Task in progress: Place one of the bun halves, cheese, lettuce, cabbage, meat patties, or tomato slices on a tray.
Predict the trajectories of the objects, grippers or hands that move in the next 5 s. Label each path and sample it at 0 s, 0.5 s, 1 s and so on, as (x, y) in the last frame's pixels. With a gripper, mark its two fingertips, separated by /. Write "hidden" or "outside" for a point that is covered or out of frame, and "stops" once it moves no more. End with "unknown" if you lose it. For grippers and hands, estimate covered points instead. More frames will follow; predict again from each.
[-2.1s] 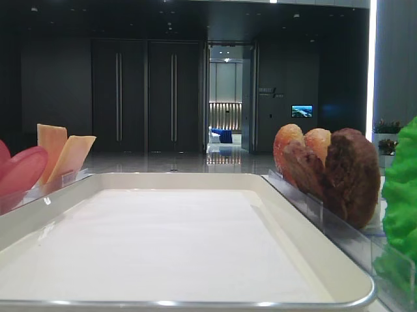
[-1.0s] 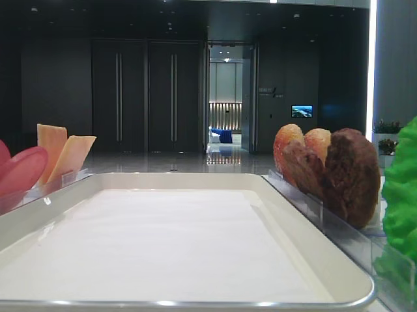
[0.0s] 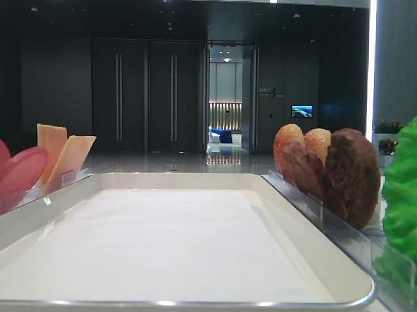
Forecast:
robot's left gripper: outside outside outside outside outside outside outside outside outside outside outside/(4, 164)

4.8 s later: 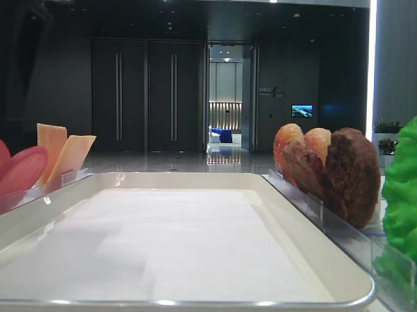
toasted bun half: hidden hidden hidden (72, 96) (110, 85) (156, 97) (179, 133) (198, 171) (196, 186) (178, 203) (165, 223)
robot's left gripper: outside/(4, 130) outside outside (55, 106)/(73, 104) (106, 85)/(122, 82) (158, 98)/(171, 90) (169, 158)/(182, 151) (193, 173)/(205, 165) (191, 191)/(203, 184) (148, 216)/(185, 200) (69, 146)/(128, 123)

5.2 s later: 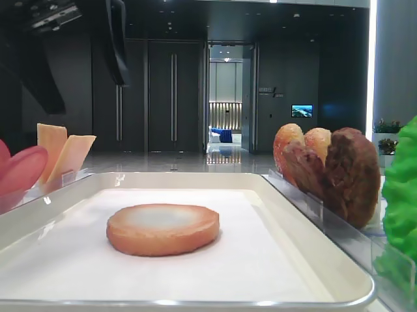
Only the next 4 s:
robot's left gripper: (64, 116)/(122, 94) (13, 31)/(67, 26) outside outside stops

